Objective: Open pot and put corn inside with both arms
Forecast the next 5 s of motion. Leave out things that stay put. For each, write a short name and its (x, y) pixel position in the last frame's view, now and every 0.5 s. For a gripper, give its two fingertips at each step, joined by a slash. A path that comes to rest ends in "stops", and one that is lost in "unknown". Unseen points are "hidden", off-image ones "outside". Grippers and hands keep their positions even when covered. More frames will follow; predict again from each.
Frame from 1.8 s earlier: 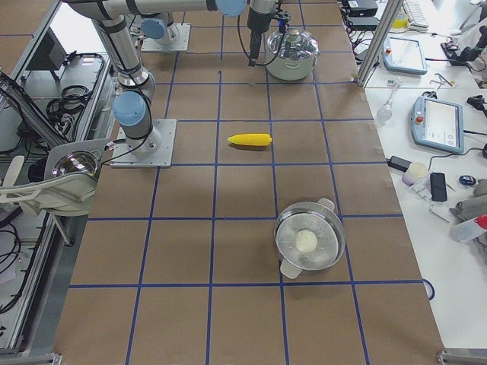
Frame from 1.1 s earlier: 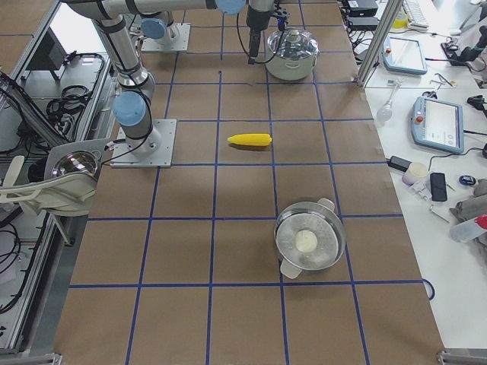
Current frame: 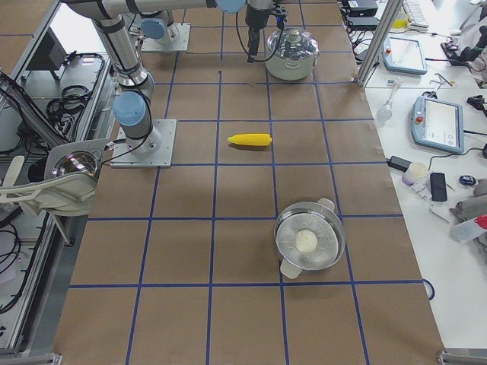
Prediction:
robot's left gripper: outside outside outside outside outside outside outside outside outside outside outside/(275, 7)
robot's right gripper: (250, 49)/(250, 62) (250, 49)/(250, 63) (251, 49)/(250, 62) (251, 49)/(250, 63) (250, 50)/(250, 63) (258, 51)/(258, 64) (264, 61)/(264, 75) (262, 97)/(259, 112) (256, 117)/(253, 132) (253, 127)/(251, 141) (251, 133)/(248, 146)

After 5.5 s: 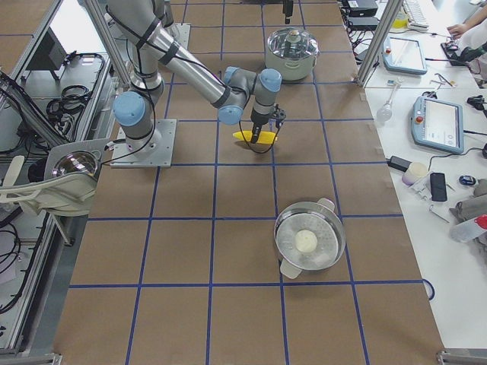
yellow corn cob: (256, 137) (270, 122) (284, 106) (289, 93) (294, 79) (297, 66) (298, 52) (299, 40) (294, 49) stops
glass pot lid: (292, 43) (292, 43) (292, 42) (293, 38) (294, 33) (289, 28) (280, 22) (270, 17) (266, 24) stops
robot's left gripper: (285, 14)/(287, 23) (289, 28)/(291, 37) (291, 35)/(293, 44) (292, 36)/(293, 41) (293, 29)/(295, 34) (293, 14)/(294, 19) (282, 1)/(283, 6) (268, 12)/(269, 16) (265, 19)/(266, 24) (265, 19)/(265, 24) (267, 13)/(267, 20)
robot's right gripper: (254, 137)/(252, 144) (274, 124)/(274, 130) (285, 108)/(285, 113) (290, 97)/(291, 102) (294, 81)/(296, 86) (292, 71)/(293, 76) (298, 53)/(299, 57) (300, 43)/(300, 48) (294, 39)/(295, 46) (291, 32)/(294, 42) (287, 35)/(291, 46)

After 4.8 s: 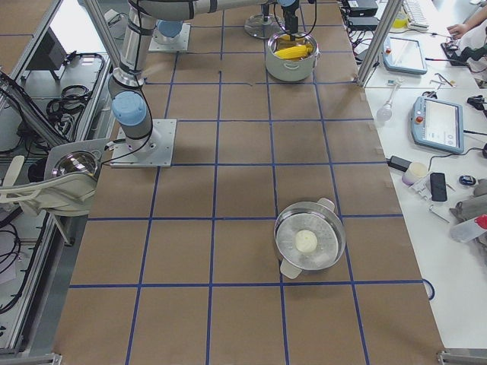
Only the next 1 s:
robot's left gripper: (265, 17)/(266, 23) (272, 1)/(273, 9) outside
robot's right gripper: (288, 32)/(292, 42) (281, 48)/(284, 59) (263, 58)/(263, 72)

